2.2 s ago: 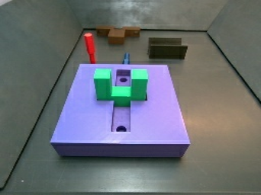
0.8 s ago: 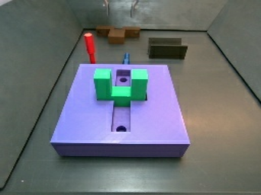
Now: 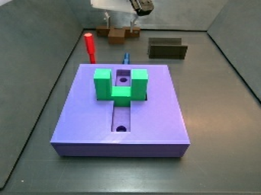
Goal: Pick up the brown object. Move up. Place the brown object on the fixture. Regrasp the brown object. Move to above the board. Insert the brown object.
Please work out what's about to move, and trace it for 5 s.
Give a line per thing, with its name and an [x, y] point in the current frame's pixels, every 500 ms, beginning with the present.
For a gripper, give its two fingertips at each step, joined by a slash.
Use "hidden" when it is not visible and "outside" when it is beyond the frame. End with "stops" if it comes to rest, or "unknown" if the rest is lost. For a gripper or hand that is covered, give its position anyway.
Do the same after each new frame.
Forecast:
brown T-shaped block: [117, 34] [117, 34] [117, 34] [117, 34] [117, 34] [116, 33] [117, 33] [118, 27] [119, 22] [125, 20] [131, 17]
gripper: [130, 31]/[109, 28] [126, 37]/[105, 34] [125, 39]/[105, 37] [125, 42]/[104, 39] [119, 40]/[110, 39] [119, 40]/[110, 39] [120, 40]/[111, 39] [121, 32]/[111, 31] [122, 27]/[112, 27] [129, 24]/[119, 23] [137, 19]/[126, 18]

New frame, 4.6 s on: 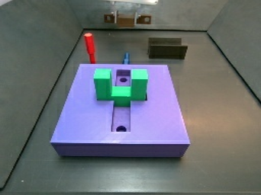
brown T-shaped block: [127, 20] [132, 16] [137, 12] [143, 13] [154, 13] [165, 16] [165, 26] [165, 35] [164, 38] [163, 40] [163, 42]
gripper: [131, 24]/[121, 23] [139, 18]/[128, 17] [144, 10]/[132, 7] [150, 9]/[137, 6] [159, 6]/[146, 6] [178, 12]/[164, 11] [179, 26]/[166, 26] [173, 32]/[160, 32] [171, 37]/[159, 37] [181, 36]/[154, 36] [188, 22]/[159, 24]

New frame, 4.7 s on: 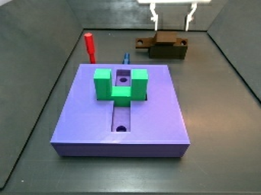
gripper: [185, 30]/[157, 30] [189, 19]/[159, 23] [198, 15]/[168, 20] [203, 11]/[174, 14] [197, 14]/[167, 16] [181, 22]/[153, 24] [179, 27]/[152, 29] [180, 36]/[154, 37] [179, 40]/[154, 41] [177, 42]/[152, 44] [177, 42]/[152, 43]

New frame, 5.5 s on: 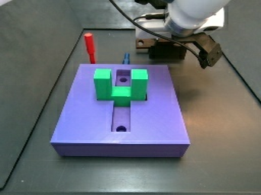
brown T-shaped block: [163, 42] [163, 42] [162, 41] [164, 32] [168, 15] hidden hidden hidden hidden hidden [139, 1]
gripper: [173, 41]/[157, 41] [170, 41]/[158, 41] [169, 39]/[158, 40] [170, 39]/[159, 40] [178, 2]/[165, 2] outside outside outside outside outside outside

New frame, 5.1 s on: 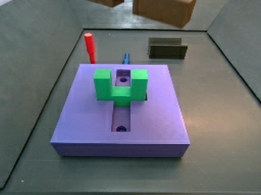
brown T-shaped block: [139, 1] [144, 4] [146, 14] [143, 35] [132, 47] [125, 55] [123, 59] [120, 70] [120, 76] [120, 81] [120, 87]
gripper: outside outside outside [145, 11]/[137, 3] [133, 30]/[131, 21] [125, 36]/[125, 26] [122, 39]/[123, 29] [120, 50]/[121, 39] [120, 53]/[121, 42] [120, 65]/[121, 54] [121, 68]/[121, 57]

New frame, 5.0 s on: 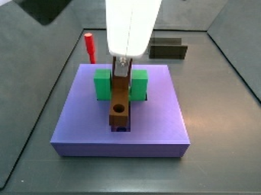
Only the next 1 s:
brown T-shaped block: [120, 87] [120, 92] [122, 95]
gripper: [121, 68]/[121, 57] [120, 75]/[120, 64] [124, 75]/[125, 64]

